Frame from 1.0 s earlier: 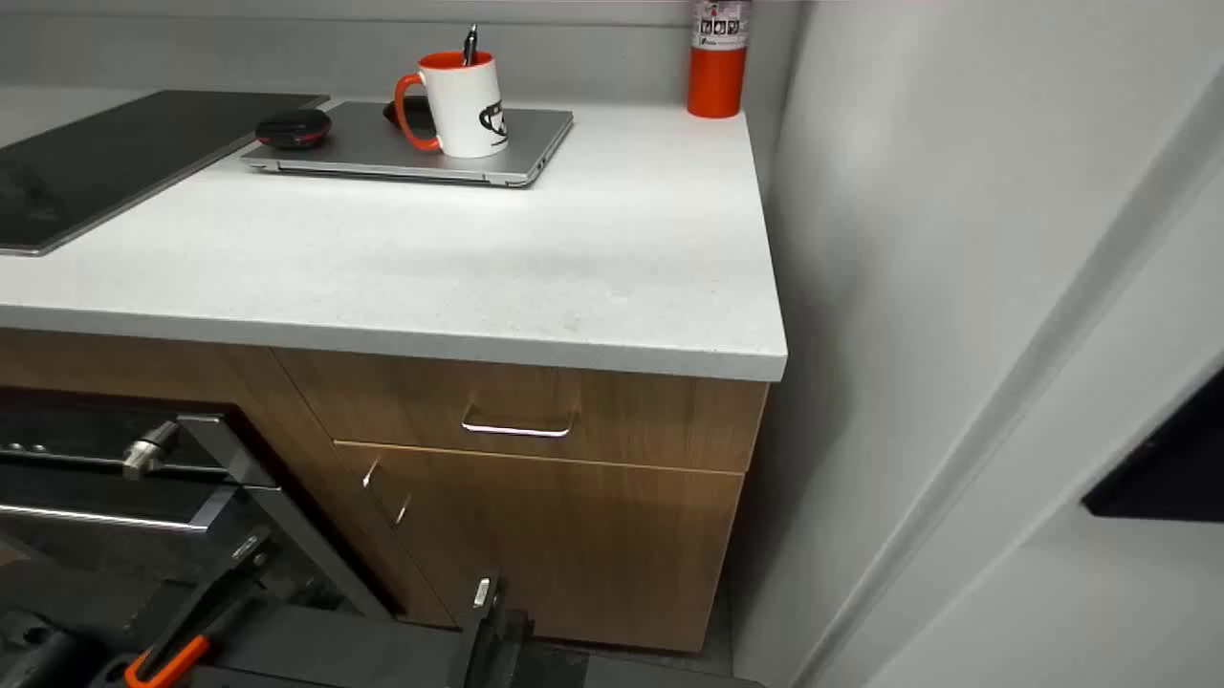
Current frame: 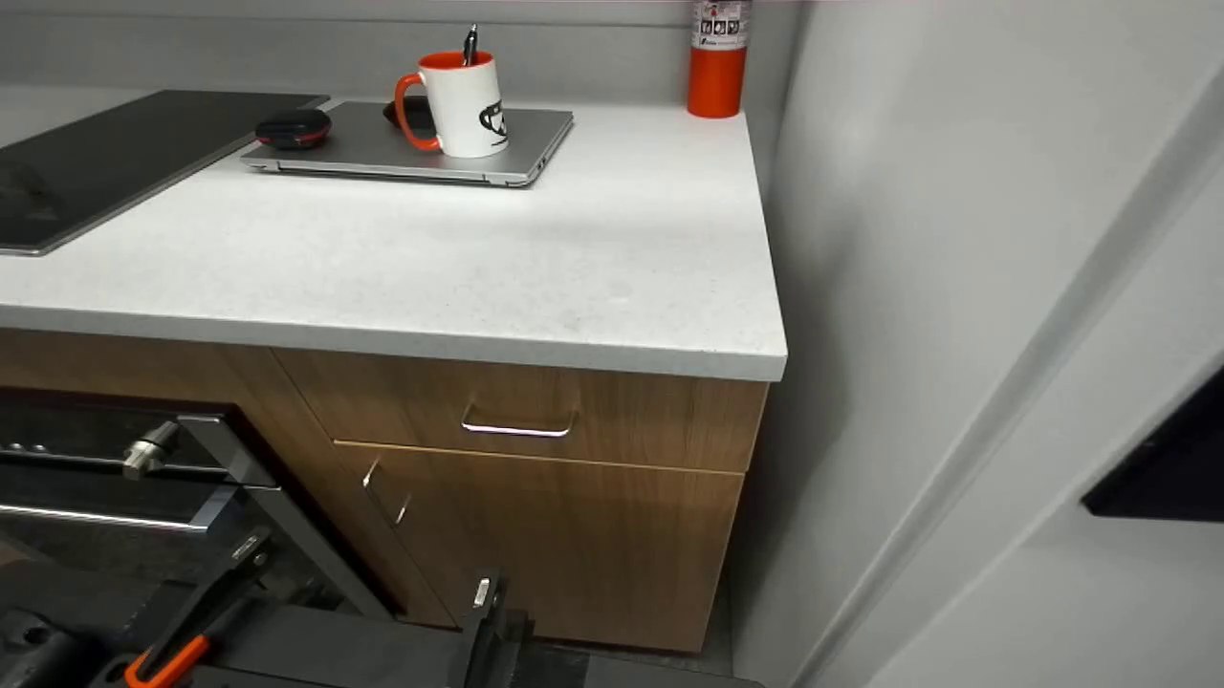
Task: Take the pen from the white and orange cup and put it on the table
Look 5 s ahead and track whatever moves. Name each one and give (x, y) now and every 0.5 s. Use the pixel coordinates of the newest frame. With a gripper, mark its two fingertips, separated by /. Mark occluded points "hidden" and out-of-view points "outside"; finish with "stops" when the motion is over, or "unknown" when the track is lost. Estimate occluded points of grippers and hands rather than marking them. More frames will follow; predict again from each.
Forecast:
black pen: (465, 84) (465, 84) (465, 84) (465, 84) (465, 84) (465, 84) (465, 84) (465, 84) (465, 84) (470, 86) (468, 44)
black robot gripper: outside outside outside (472, 16)/(481, 18) (437, 0)/(497, 10) (422, 4)/(505, 27) (426, 17)/(507, 38) (435, 15)/(512, 34) (451, 34)/(511, 50) (478, 49)/(491, 53) (476, 23)/(486, 27)

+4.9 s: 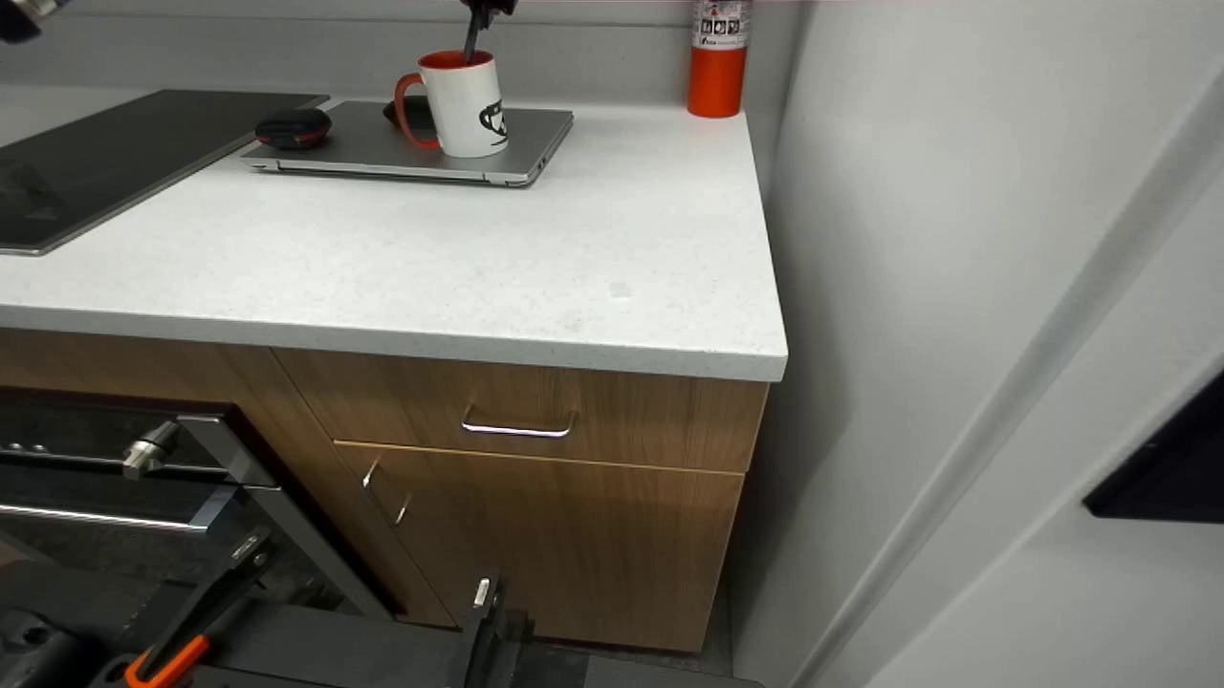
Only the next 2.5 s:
black pen: (469, 52) (469, 5) (535, 78) (540, 197) (572, 222) (572, 222)
black robot gripper: (476, 23)/(486, 27) outside (549, 32)/(560, 36) (560, 161)/(571, 165) (579, 168)/(617, 175) (578, 138)/(648, 153)

